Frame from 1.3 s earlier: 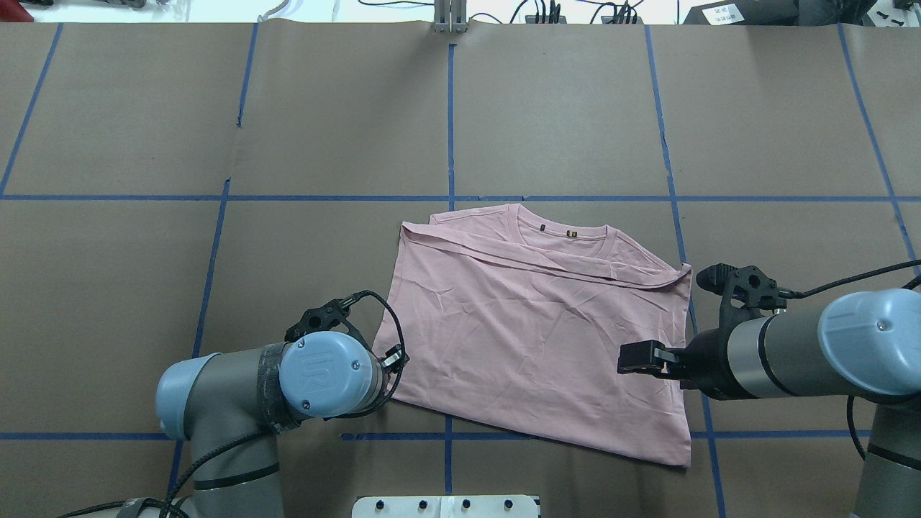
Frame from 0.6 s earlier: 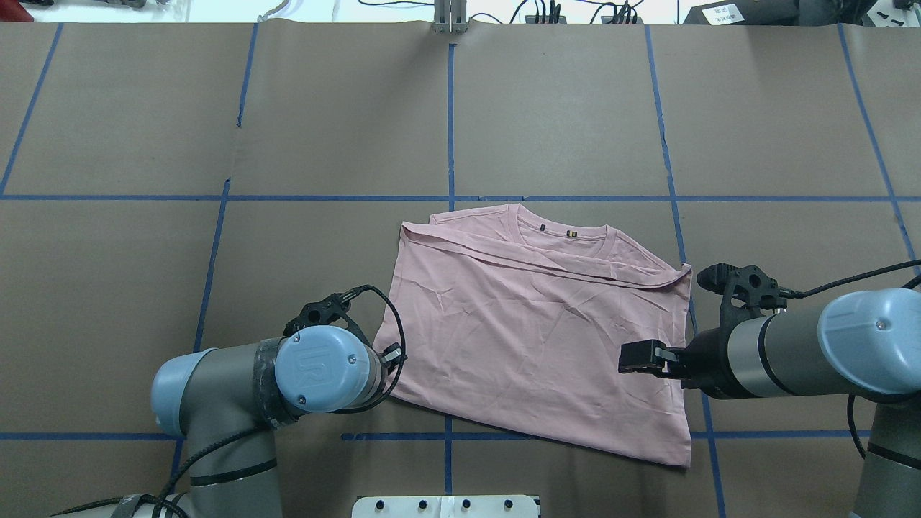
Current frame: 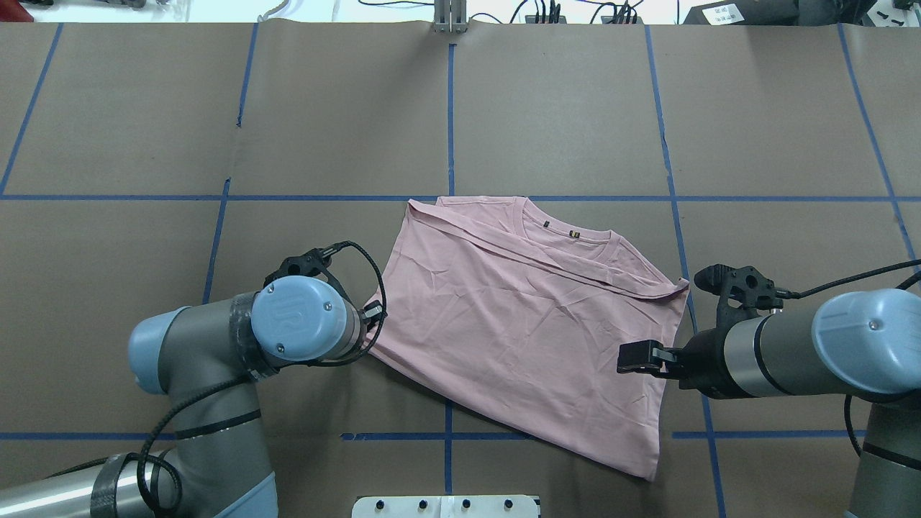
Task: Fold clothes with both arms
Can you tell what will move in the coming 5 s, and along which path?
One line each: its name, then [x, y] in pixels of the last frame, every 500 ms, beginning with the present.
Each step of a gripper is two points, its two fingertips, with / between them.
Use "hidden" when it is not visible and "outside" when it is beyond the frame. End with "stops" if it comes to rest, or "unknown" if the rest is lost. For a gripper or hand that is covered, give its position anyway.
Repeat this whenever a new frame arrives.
pink t-shirt: [530, 328] [503, 301] [477, 274] [451, 247] [444, 240] stops
robot's left gripper: [356, 333]/[356, 333] [330, 265]/[330, 265] [335, 173]/[335, 173] [355, 113]/[355, 113] [360, 101]/[361, 101] [349, 109]/[380, 100] [323, 180]/[369, 156] [335, 300]/[376, 264] [336, 366]/[376, 326] [338, 386]/[378, 346] [337, 390]/[377, 349]
robot's right gripper: [620, 365]/[678, 380] [612, 359]/[668, 374] [605, 353]/[662, 368] [600, 350]/[656, 365] [599, 348]/[655, 363] [591, 340]/[646, 355] [591, 336]/[646, 351] [591, 334]/[646, 350] stops

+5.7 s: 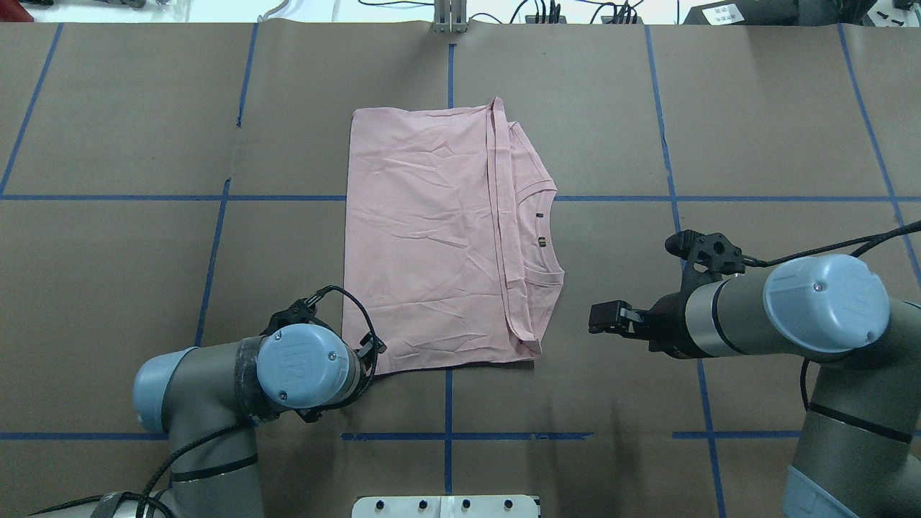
robot's left gripper: [335, 395]/[372, 359] [339, 397]/[370, 365] [359, 381]/[360, 381] stops
robot's right gripper: [594, 326]/[648, 342] [594, 326]/[649, 342] [594, 326]/[649, 342] [591, 326]/[646, 342] [569, 319]/[622, 339] [513, 313]/[566, 340] [498, 321]/[546, 348] [500, 325]/[547, 353] [504, 330]/[551, 358] [505, 336]/[549, 361] [510, 340]/[541, 358]

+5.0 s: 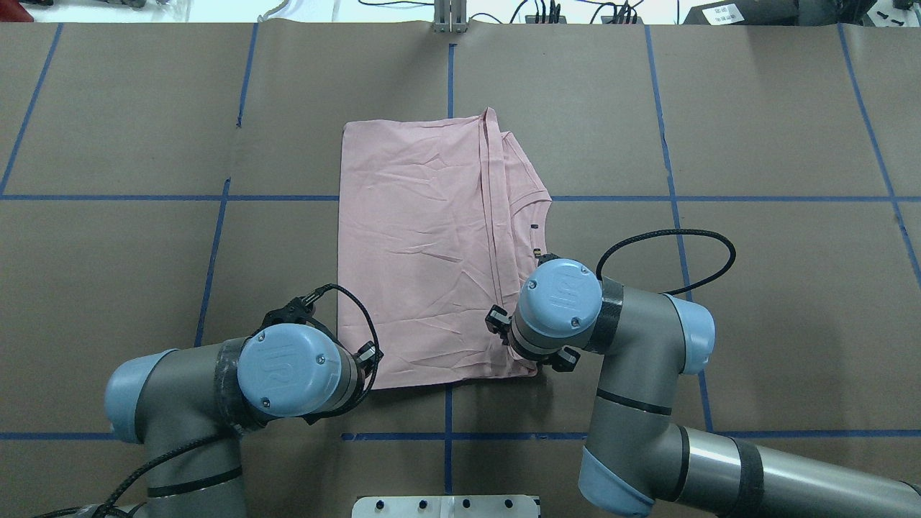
pink t-shirt: [439, 253] [439, 254] [439, 256] [441, 263] [445, 278] [448, 277] [450, 271] [451, 261] [453, 246] [453, 237] [452, 234]
robot's left gripper: [355, 382]/[356, 382] [355, 382]/[356, 382] [355, 383]/[356, 382] [354, 384]/[355, 383] [351, 405]/[352, 404] [344, 441]/[345, 440] [346, 412]/[347, 411] [349, 319]/[350, 319] [357, 258]/[358, 258] [348, 169]/[360, 161] [308, 145]/[351, 114]
robot's right gripper: [510, 340]/[540, 358] [513, 343]/[534, 355] [518, 345]/[523, 348] [515, 343]/[518, 344] [519, 359]/[521, 361] [522, 386]/[524, 387] [522, 366]/[524, 367] [522, 292]/[525, 294] [513, 236]/[515, 237] [495, 162]/[502, 168] [507, 122]/[543, 151]

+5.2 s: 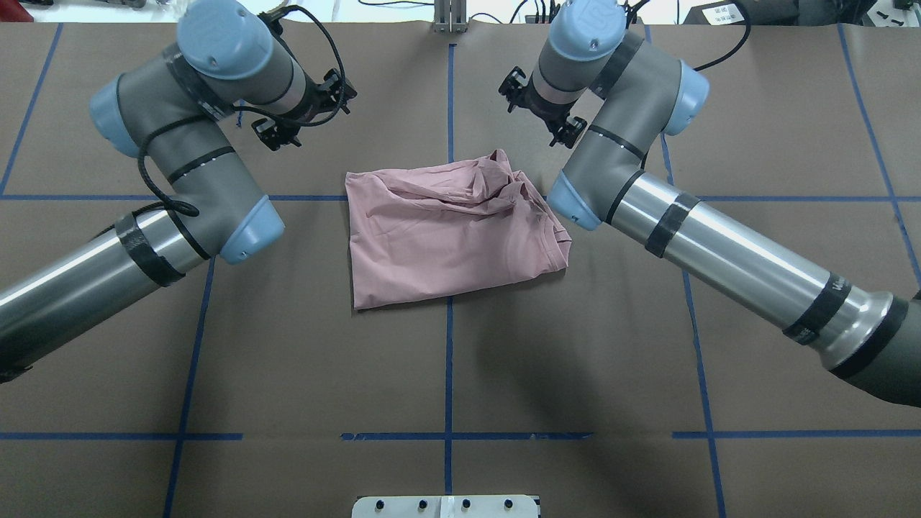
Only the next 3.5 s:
robot's left gripper: [295, 136]/[340, 107] [181, 91]/[234, 70] outside/[44, 78] outside outside outside outside outside
robot's right gripper: [517, 108]/[555, 138] [606, 63]/[654, 85] [797, 79]/[859, 83] outside outside outside stops

